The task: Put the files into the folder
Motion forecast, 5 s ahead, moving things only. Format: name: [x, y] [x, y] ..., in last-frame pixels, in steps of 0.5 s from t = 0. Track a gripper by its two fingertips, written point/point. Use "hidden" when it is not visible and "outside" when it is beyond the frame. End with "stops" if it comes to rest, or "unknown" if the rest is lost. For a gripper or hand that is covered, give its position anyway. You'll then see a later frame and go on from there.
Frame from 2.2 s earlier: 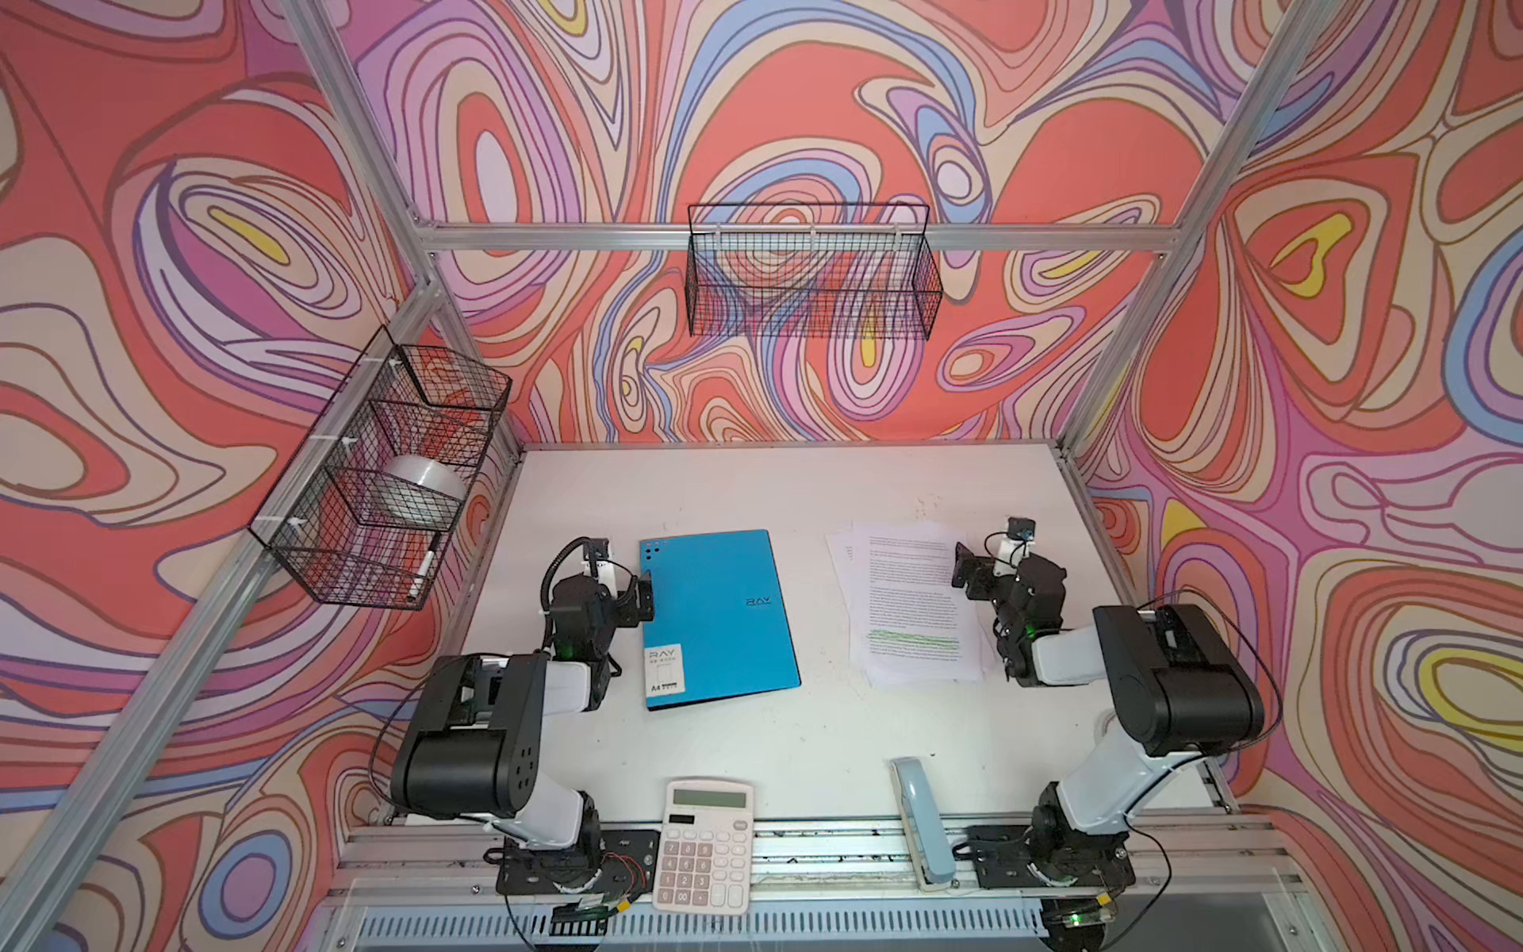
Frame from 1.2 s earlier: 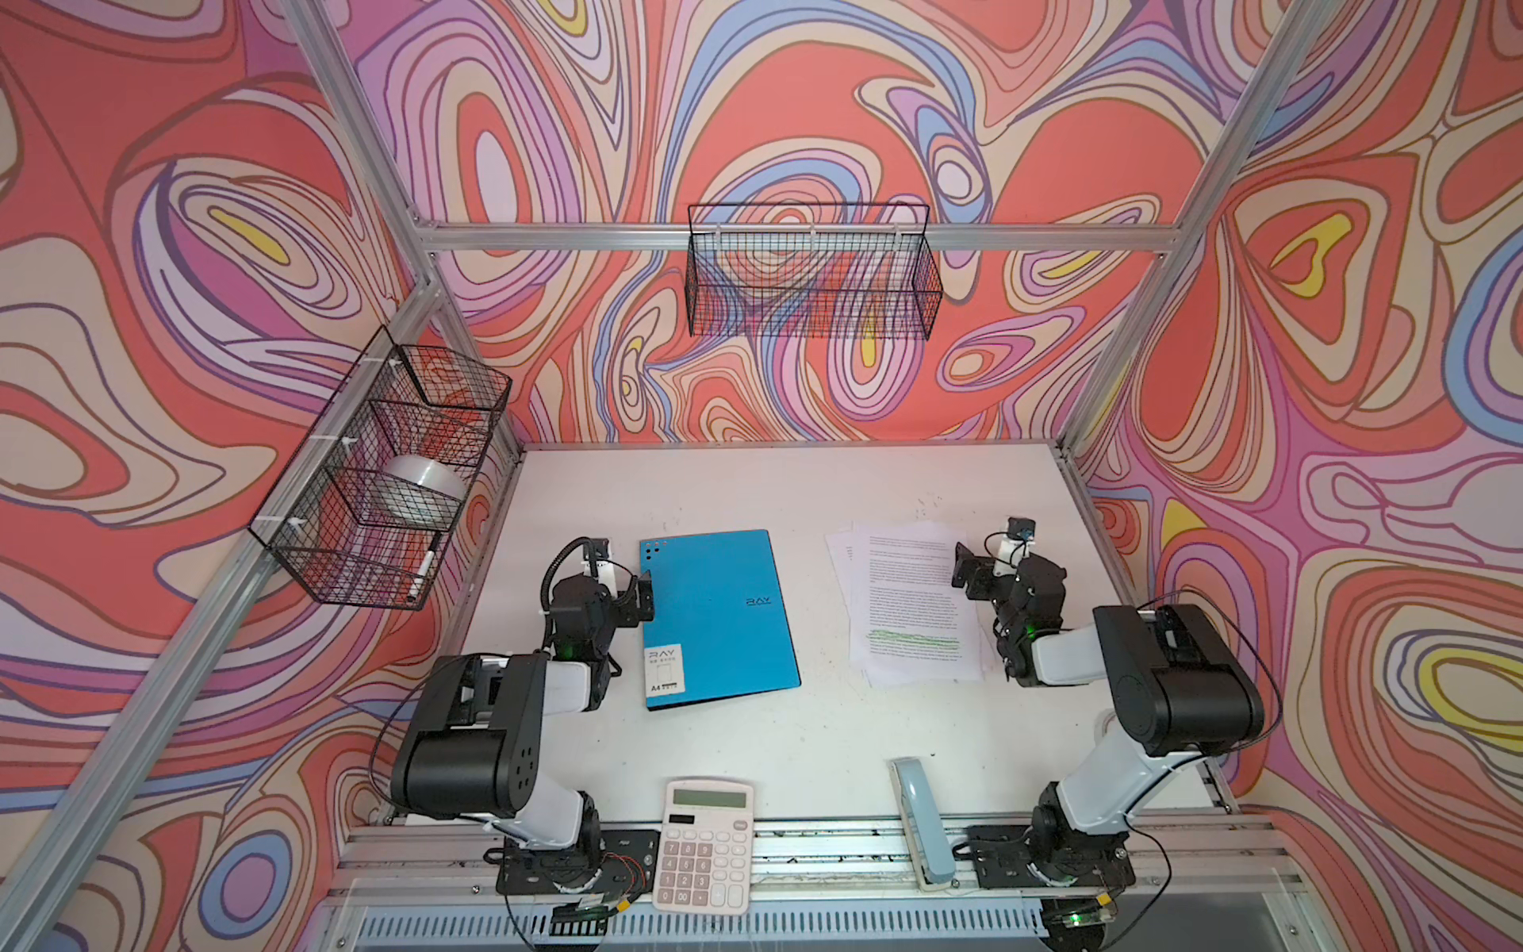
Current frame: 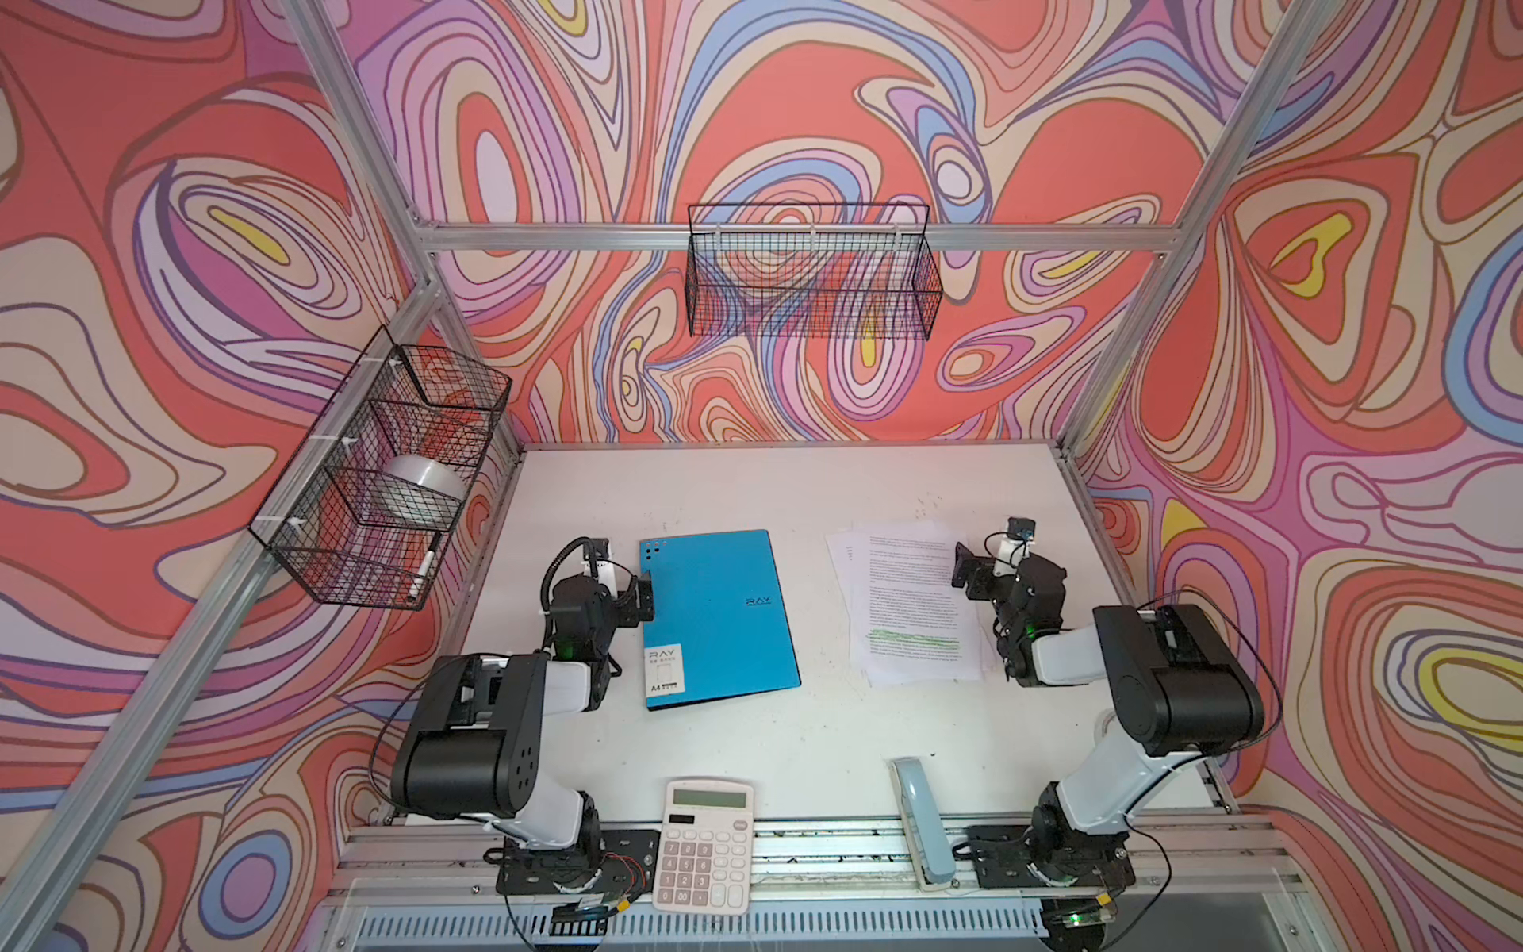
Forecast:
blue folder with black interior: [719, 619] [719, 619] [719, 619] [719, 619] [719, 619] [719, 619] [719, 619] [725, 615] [748, 601] stops
robot's left gripper: [590, 573]/[647, 574] [589, 545]/[647, 547] [610, 531]/[670, 540] [616, 600]/[675, 594] [627, 639]/[685, 622] [632, 648]/[690, 634] [638, 653]/[696, 643] [647, 652]/[704, 643] [681, 621]/[734, 611] [644, 558]/[693, 595] [700, 628]/[705, 691]
robot's right gripper: [958, 546]/[1011, 549] [958, 546]/[1011, 549] [983, 521]/[1039, 533] [954, 524]/[995, 551] [893, 609]/[936, 630] [905, 637]/[945, 661] [902, 640]/[942, 666] [901, 640]/[940, 666] [896, 637]/[934, 663] [887, 635]/[928, 662] [879, 617]/[920, 644]

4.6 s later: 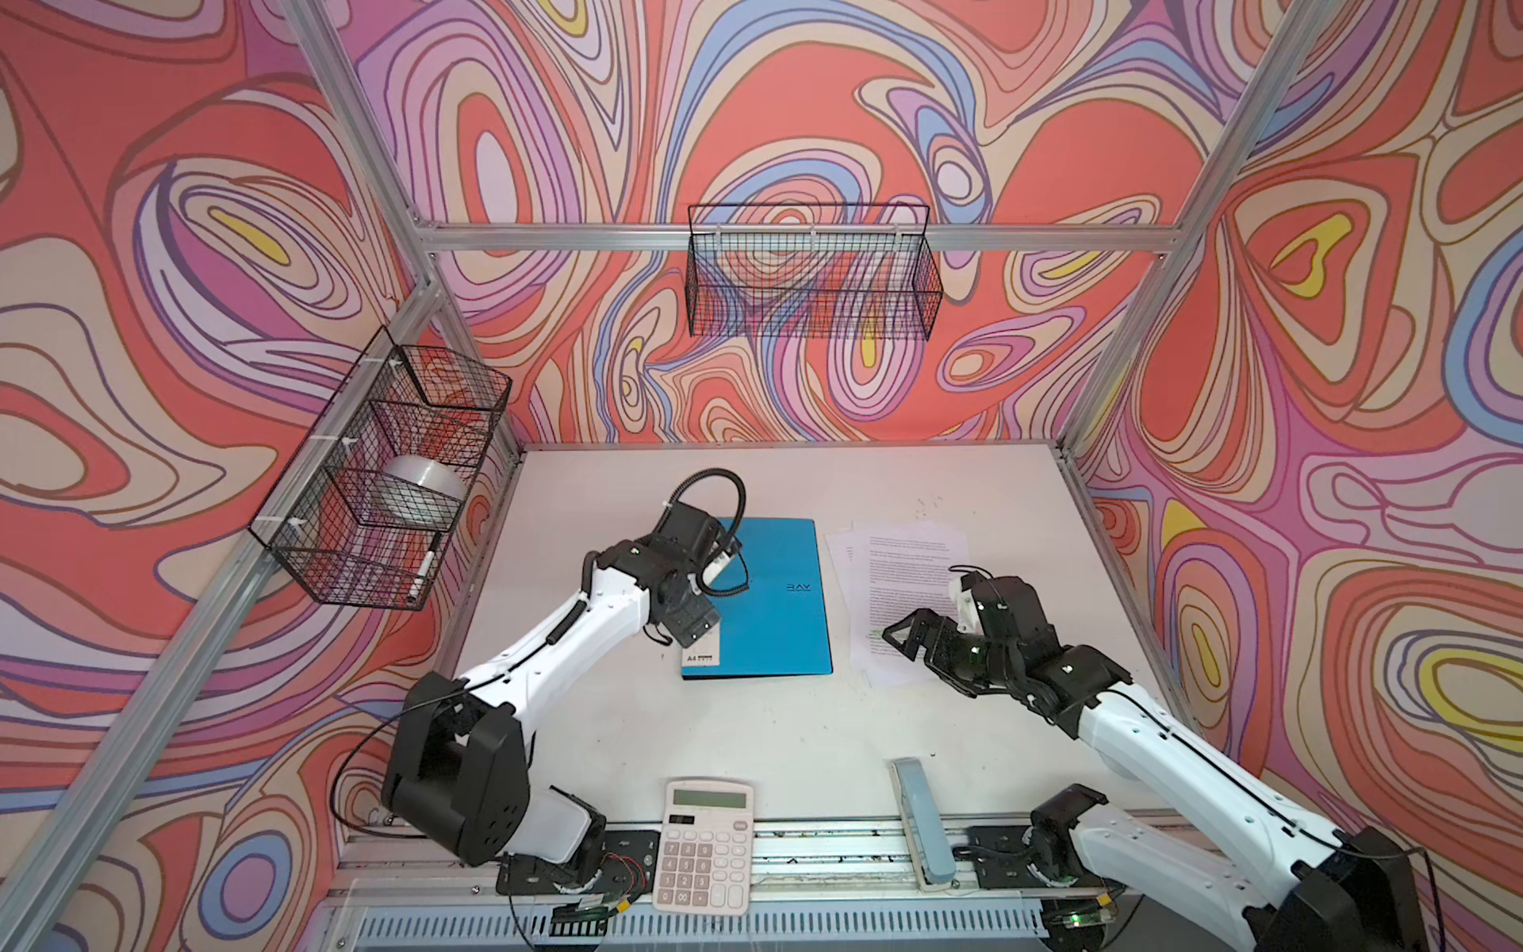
robot's left gripper: [654, 570]/[694, 618] [703, 629]/[706, 691] [721, 616]/[722, 673] [721, 612]/[723, 667] [716, 601]/[723, 652] [709, 592]/[721, 641] [701, 590]/[717, 637] [699, 585]/[718, 631] stops
robot's right gripper: [885, 633]/[925, 660] [880, 615]/[920, 642] [882, 607]/[922, 634] [883, 607]/[923, 635] [880, 609]/[920, 636] [854, 606]/[893, 631] [830, 603]/[866, 627] [810, 599]/[841, 623] [796, 599]/[823, 622] [787, 591]/[809, 614] [783, 581]/[798, 603]

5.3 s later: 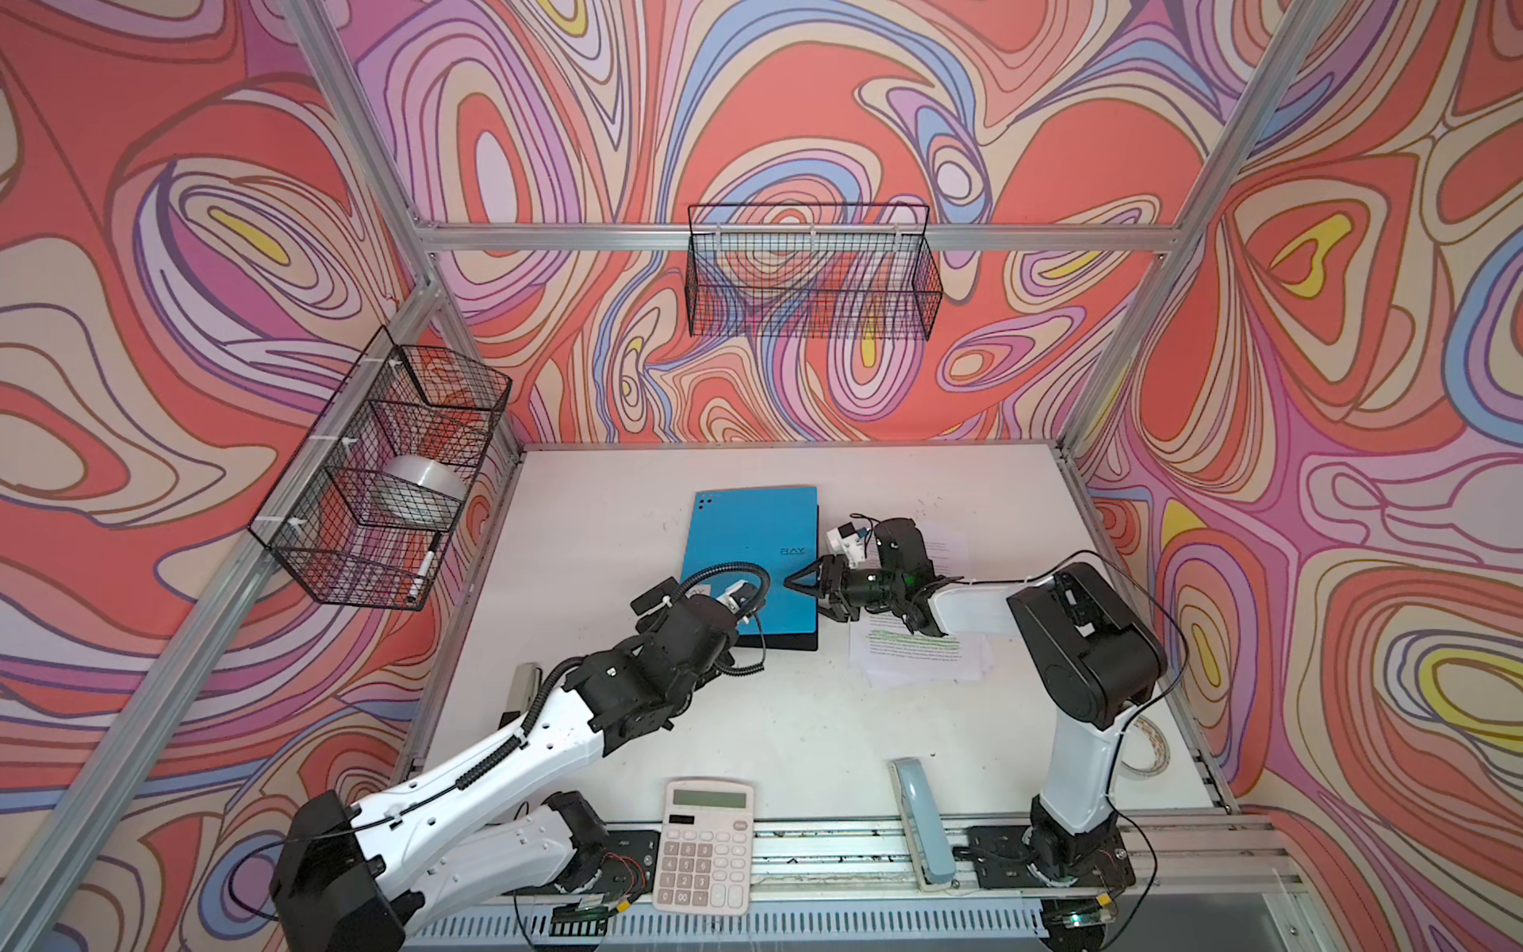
blue folder with black interior: [750, 569] [732, 573] [731, 572] [736, 572] [747, 582] [745, 590] stops
robot's left gripper: [671, 581]/[710, 633] [669, 494]/[729, 533] [671, 502]/[734, 531] [677, 497]/[741, 517] [688, 491]/[750, 502] [694, 505]/[754, 513] [695, 503]/[755, 507] [693, 509]/[752, 512] [677, 514]/[735, 517] [646, 516]/[694, 515] [632, 507]/[658, 505]
robot's right gripper: [784, 581]/[796, 598] [757, 581]/[766, 587] [766, 587]/[766, 587] [766, 579]/[766, 579] [775, 577]/[776, 577] [763, 571]/[768, 573] [752, 573]/[758, 575] [739, 577]/[747, 579] [718, 582]/[727, 584] [696, 578]/[706, 580] [699, 578]/[709, 579]

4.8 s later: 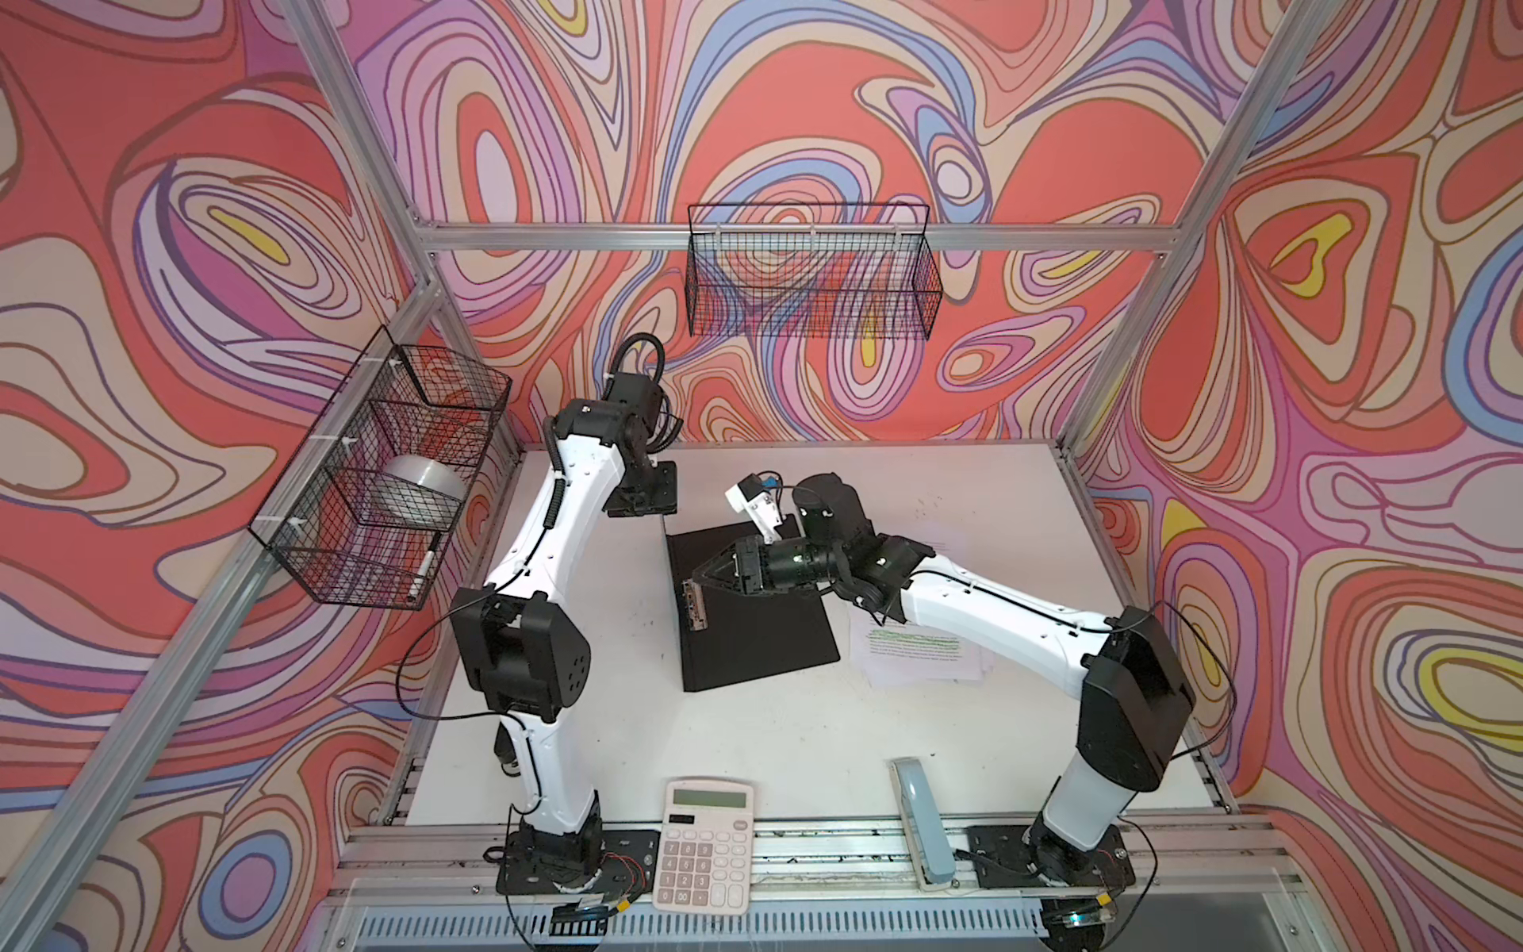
blue folder with black interior: [747, 602] [738, 602] [716, 602] [722, 598] [720, 597] [717, 602] stops
robot's left gripper: [636, 512]/[670, 510] [627, 513]/[642, 511] [620, 511]/[622, 511] [634, 502]/[636, 502] [642, 500]/[643, 500] [638, 504]/[640, 503] [636, 513]/[638, 512] stops
robot's right gripper: [693, 575]/[704, 576] [711, 587]/[722, 588] [741, 604]/[755, 605] [758, 613]/[773, 613] [741, 607]/[756, 607] [717, 615]/[728, 615] [695, 628]/[704, 628] stops

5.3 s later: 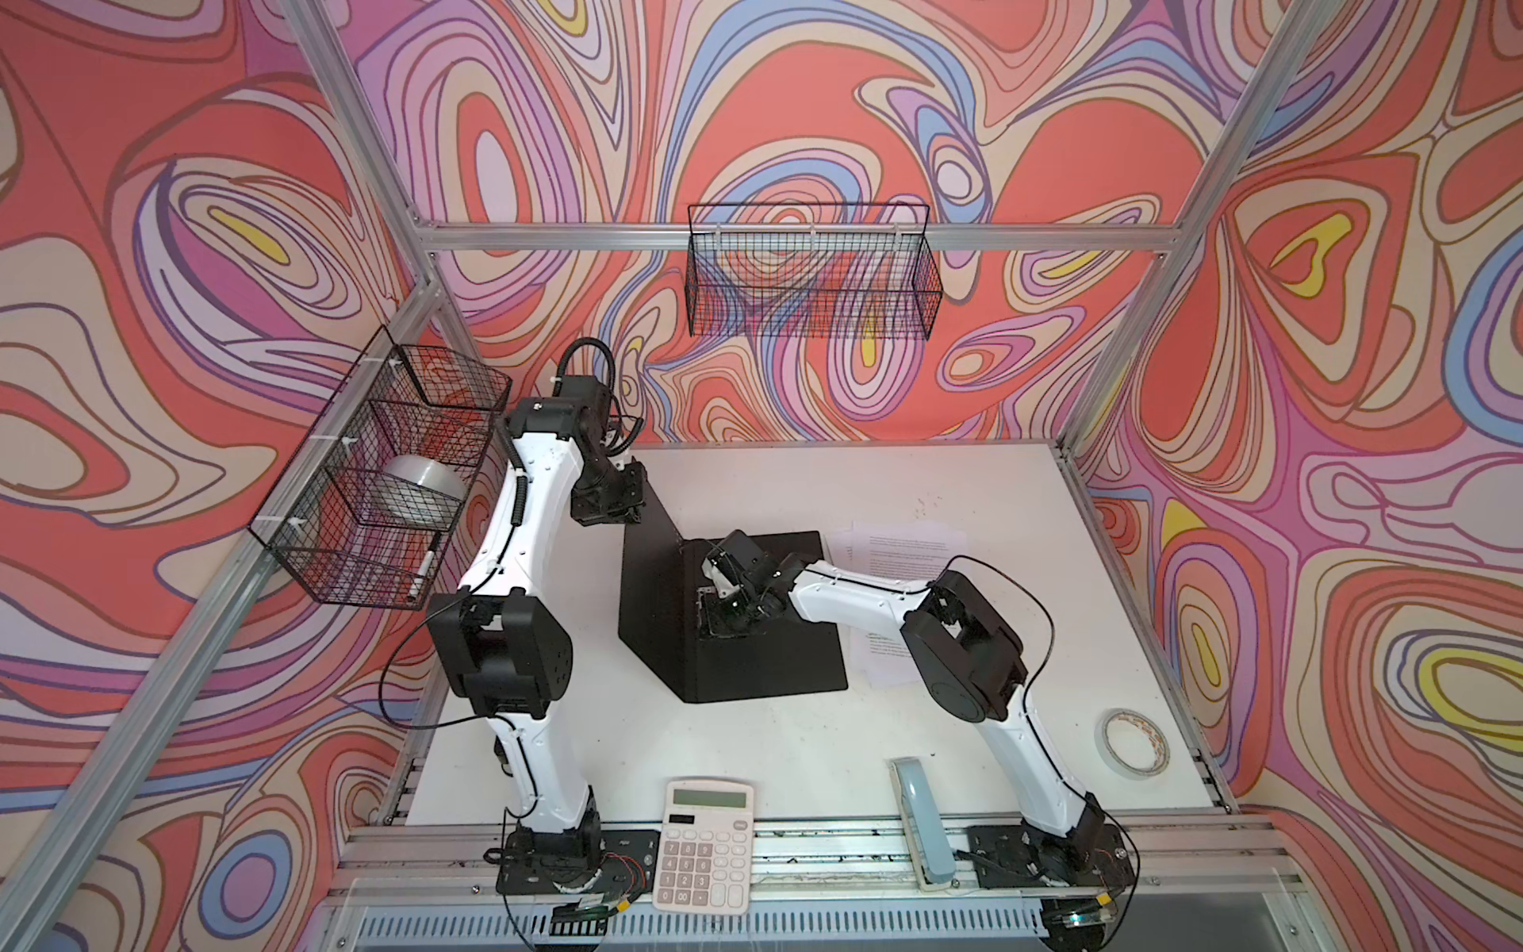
robot's right gripper: [701, 635]/[703, 635] [700, 636]/[701, 636] [699, 636]/[700, 636] [701, 635]/[702, 635] [702, 635]/[703, 635] [704, 635]/[705, 634] [707, 631]/[708, 631] [705, 625]/[706, 625] [702, 619]/[702, 619] [692, 609]/[699, 609] [699, 580]/[712, 578]

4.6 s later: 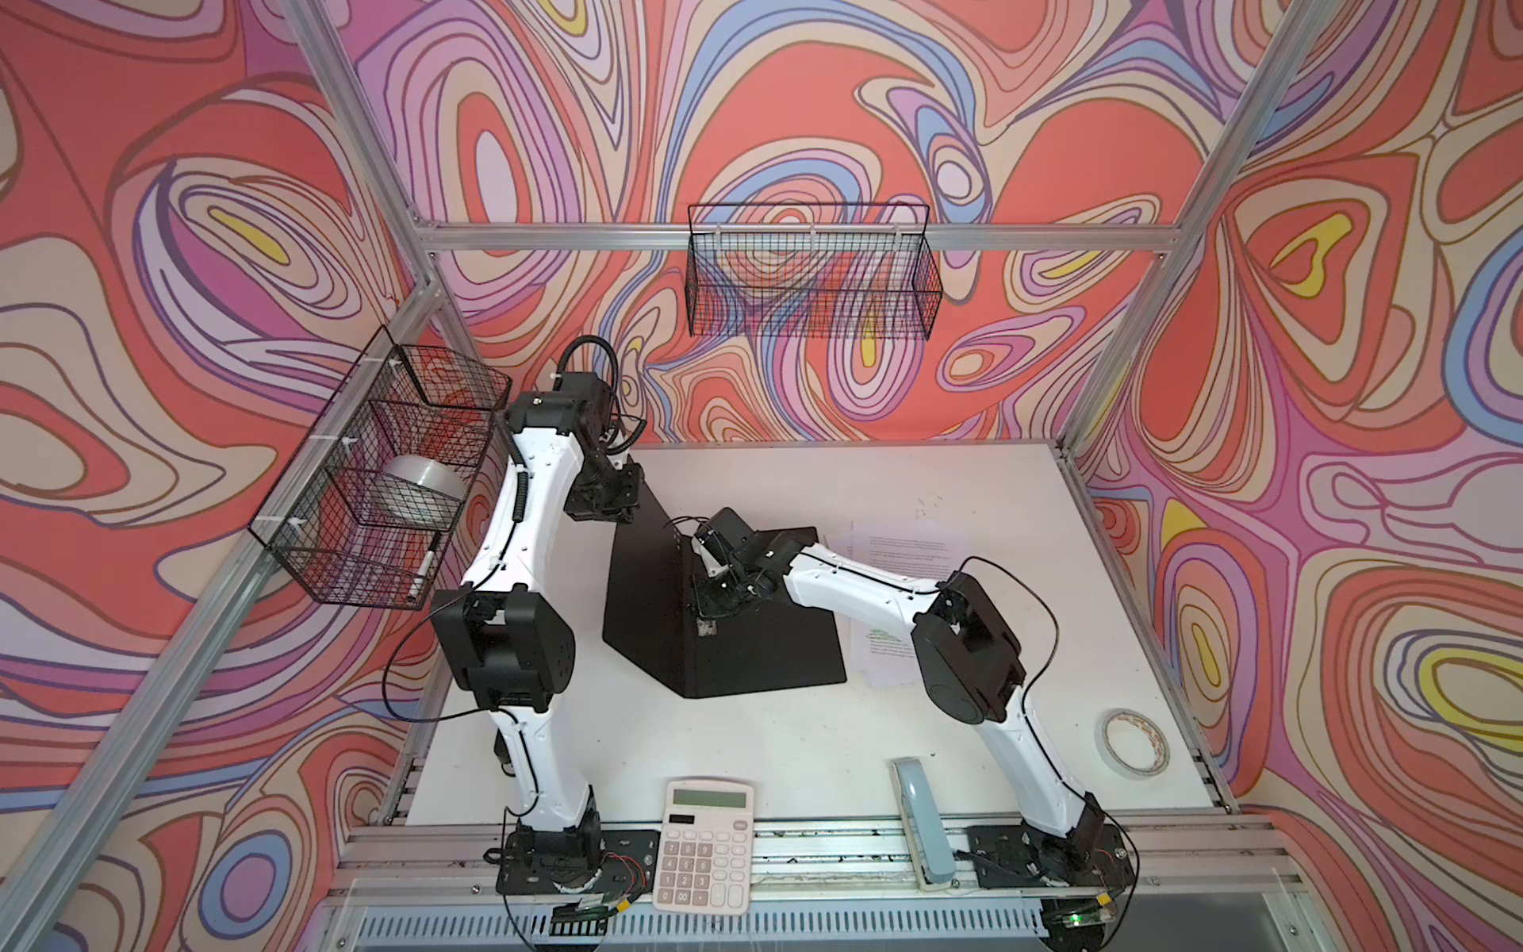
robot's left gripper: [627, 520]/[629, 519] [619, 514]/[621, 514] [614, 514]/[616, 514] [605, 520]/[612, 520] [598, 531]/[608, 530] [583, 543]/[598, 541] [578, 546]/[598, 544] [571, 550]/[602, 546] [565, 547]/[603, 544] [565, 537]/[605, 534] [641, 538]/[677, 551]
robot's right gripper: [691, 609]/[700, 608] [713, 580]/[726, 578] [763, 632]/[777, 631] [769, 632]/[782, 631] [779, 631]/[792, 630] [777, 634]/[790, 633] [775, 632]/[787, 632] [772, 631]/[784, 630] [768, 628]/[781, 627] [767, 625]/[780, 624] [818, 559]/[838, 562]

